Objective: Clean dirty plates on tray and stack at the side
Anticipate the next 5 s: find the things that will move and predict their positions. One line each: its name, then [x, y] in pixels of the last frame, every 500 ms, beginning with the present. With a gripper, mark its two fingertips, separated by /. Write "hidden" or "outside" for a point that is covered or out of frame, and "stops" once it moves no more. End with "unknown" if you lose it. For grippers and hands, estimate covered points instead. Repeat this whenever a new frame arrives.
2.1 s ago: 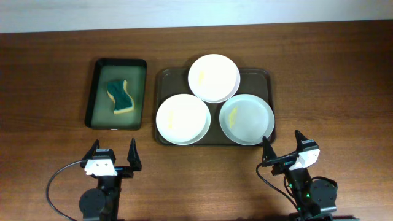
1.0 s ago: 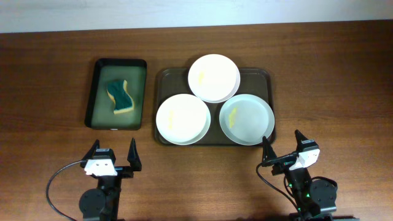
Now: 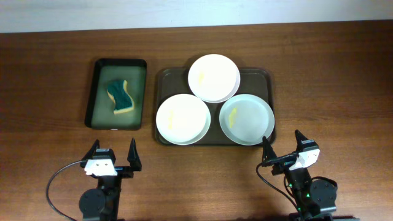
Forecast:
green and yellow sponge: [120, 96] [120, 96] [120, 96] [120, 96] [120, 96] [120, 96] [120, 97] [120, 97] [121, 100] [120, 105] [118, 105]
robot's left gripper: [100, 140]/[132, 139] [100, 140]/[132, 139] [97, 141]/[130, 138] [90, 130]/[132, 138] [103, 90]/[137, 99] [106, 68]/[135, 69] [105, 96]/[132, 88] [107, 98]/[125, 90] [111, 102]/[125, 95] [115, 113]/[123, 109] [108, 108]/[132, 97]

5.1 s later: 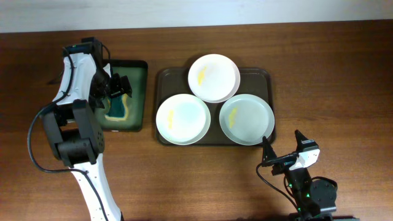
green and yellow sponge: [117, 105] [118, 104] [117, 104] [116, 103] [122, 103] [126, 104] [125, 105] [123, 108] stops
robot's left gripper: [107, 107]/[132, 97] [103, 115]/[127, 108] [108, 122]/[126, 117] [105, 116]/[130, 110] [119, 108]/[123, 107] [118, 102]/[141, 92] [118, 102]/[131, 97] [106, 110]/[126, 99] [109, 116]/[130, 105] [113, 117]/[131, 109] [110, 114]/[130, 105]

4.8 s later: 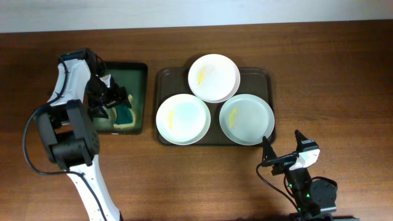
green and yellow sponge: [123, 111] [123, 111] [117, 95] [111, 78] [109, 72] [108, 69] [108, 67] [108, 64] [112, 65] [121, 71] [143, 87]
robot's left gripper: [111, 117]/[131, 108] [116, 115]/[132, 109] [125, 113]/[126, 112] [112, 76]/[112, 76] [115, 85]/[115, 85] [112, 71]/[113, 71] [109, 62]/[109, 62] [109, 61]/[109, 61] [115, 78]/[115, 78] [116, 70]/[116, 70] [117, 89]/[117, 89]

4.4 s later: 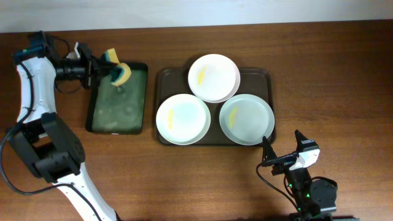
green and yellow sponge: [117, 68] [138, 83] [159, 99] [181, 114] [184, 117] [187, 119] [187, 119] [187, 119] [187, 119] [187, 119] [182, 119]
robot's left gripper: [117, 66]/[117, 66] [119, 94]/[119, 94] [119, 67]/[120, 67] [184, 112]/[184, 112] [189, 118]/[189, 118] [189, 116]/[189, 116] [189, 117]/[189, 117] [189, 117]/[189, 117] [189, 117]/[189, 117] [189, 117]/[189, 117] [182, 115]/[182, 115]
robot's right gripper: [265, 137]/[295, 131] [265, 137]/[295, 131] [265, 137]/[295, 131] [265, 137]/[295, 131] [268, 135]/[299, 130] [268, 140]/[296, 123] [259, 102]/[279, 99] [219, 99]/[224, 99] [205, 110]/[212, 110] [206, 112]/[211, 112] [205, 111]/[207, 111]

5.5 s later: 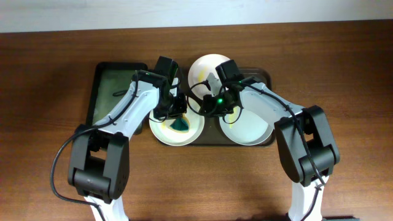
green and yellow sponge: [178, 118] [178, 122] [181, 123] [183, 124] [185, 124] [186, 123] [175, 118] [169, 112] [185, 112] [175, 113] [148, 105]
white plate: [177, 120] [177, 120] [180, 119] [184, 119] [185, 119] [186, 119] [184, 118] stops
robot's left gripper: [181, 116]/[181, 116] [180, 119]/[180, 119] [180, 119]/[180, 119] [185, 121]/[185, 121] [187, 118]/[187, 118] [186, 120]/[186, 120] [178, 118]/[178, 118] [163, 106]/[163, 106] [188, 110]/[188, 110] [171, 112]/[171, 112] [146, 103]/[146, 103]
robot's right gripper: [200, 113]/[204, 113] [202, 113]/[207, 113] [203, 116]/[203, 116] [207, 116]/[207, 116] [210, 115]/[210, 115] [210, 115]/[210, 115] [208, 115]/[208, 115] [208, 115]/[208, 115] [209, 115]/[209, 115] [209, 115]/[209, 115] [206, 115]/[206, 115]

